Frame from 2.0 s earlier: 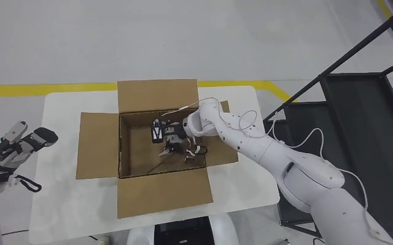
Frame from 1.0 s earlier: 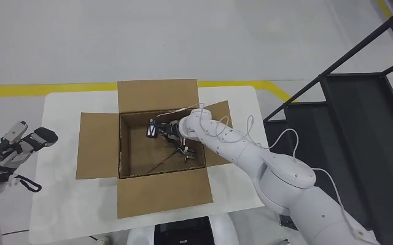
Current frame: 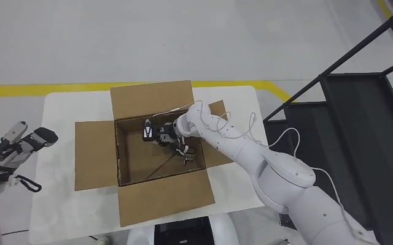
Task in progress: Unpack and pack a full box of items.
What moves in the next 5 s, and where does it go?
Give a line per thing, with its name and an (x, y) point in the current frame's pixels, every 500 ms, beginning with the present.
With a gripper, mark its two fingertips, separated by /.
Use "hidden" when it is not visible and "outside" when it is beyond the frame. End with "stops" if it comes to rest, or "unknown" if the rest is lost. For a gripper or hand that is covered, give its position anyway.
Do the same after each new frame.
white tape roll: hidden (142, 149) (155, 162) stops
robot's right gripper: (151, 141)/(151, 140) (152, 144)/(152, 144) (147, 156)/(149, 130) (146, 161)/(147, 129) (146, 162)/(147, 129) (143, 166)/(141, 132) (143, 166)/(141, 132) (142, 167)/(140, 133) (151, 167)/(145, 134) (153, 167)/(149, 140) (155, 165)/(152, 146)

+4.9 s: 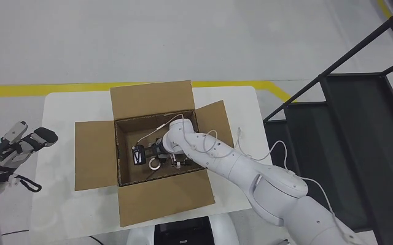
white tape roll: (155, 164) (155, 164) (154, 164) (147, 157) (145, 158) (144, 159) (160, 146) (217, 124) (246, 131) (244, 144) (243, 146)
robot's right gripper: (156, 163)/(153, 146) (156, 164)/(153, 148) (153, 161)/(153, 158) (143, 153)/(143, 152) (143, 154)/(143, 153) (143, 154)/(143, 153) (145, 152)/(145, 151) (223, 111)/(224, 110) (256, 128)/(256, 128) (245, 140)/(245, 140) (239, 147)/(250, 137)

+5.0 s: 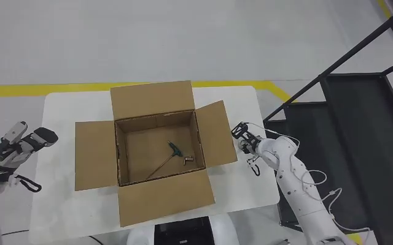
green T-handle hex key: (166, 159) (166, 159) (166, 159) (166, 159) (166, 159) (166, 159) (166, 159) (166, 160) (166, 161) (162, 158) (156, 159)
robot's right gripper: (239, 147)/(250, 137) (240, 143)/(265, 122) (225, 122)/(253, 95) (178, 160)/(186, 120) (175, 164)/(179, 127) (172, 164)/(177, 127) (163, 160)/(173, 129) (164, 157)/(176, 136) (170, 148)/(170, 147) (165, 136)/(165, 136) (164, 150)/(173, 134)

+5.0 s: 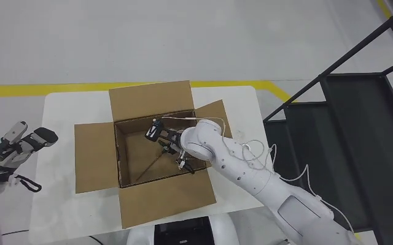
green T-handle hex key: (156, 159) (156, 159) (156, 159) (157, 155) (164, 146) (178, 139) (201, 148) (224, 158) (243, 166) (244, 170) (240, 172)
robot's right gripper: (164, 150)/(173, 134) (156, 157)/(171, 129) (159, 148)/(164, 141) (158, 139)/(159, 138) (170, 128)/(171, 127) (182, 121)/(184, 119) (213, 127)/(215, 126) (244, 136)/(246, 134) (252, 150)/(253, 148) (253, 154)/(254, 153) (245, 160)/(246, 159)

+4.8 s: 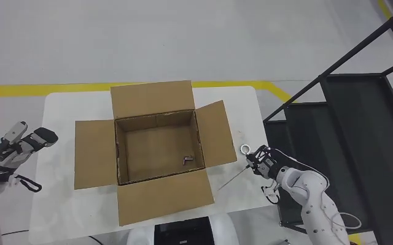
robot's right gripper: (246, 159)/(247, 157) (245, 162)/(246, 161) (236, 168)/(256, 151) (249, 151)/(282, 130) (202, 148)/(227, 108) (160, 154)/(172, 117) (158, 156)/(169, 119) (158, 156)/(169, 119) (162, 159)/(169, 123) (177, 163)/(176, 129) (186, 166)/(182, 136)

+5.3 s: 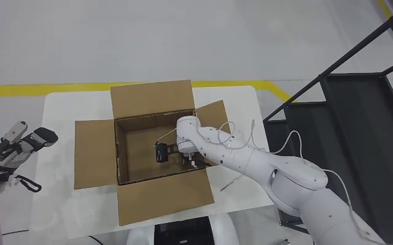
small metal elbow fitting: (187, 159) (177, 153) (166, 146) hidden hidden hidden (200, 141) (231, 169) (239, 181) (238, 180) (234, 175)
robot's right gripper: (188, 165)/(185, 141) (186, 161)/(185, 152) (170, 149)/(170, 147) (152, 147)/(152, 145) (153, 147)/(153, 145) (149, 147)/(149, 145) (198, 141)/(198, 139) (237, 161)/(237, 159) (239, 187)/(239, 186) (239, 172)/(240, 171) (231, 173)/(232, 172)

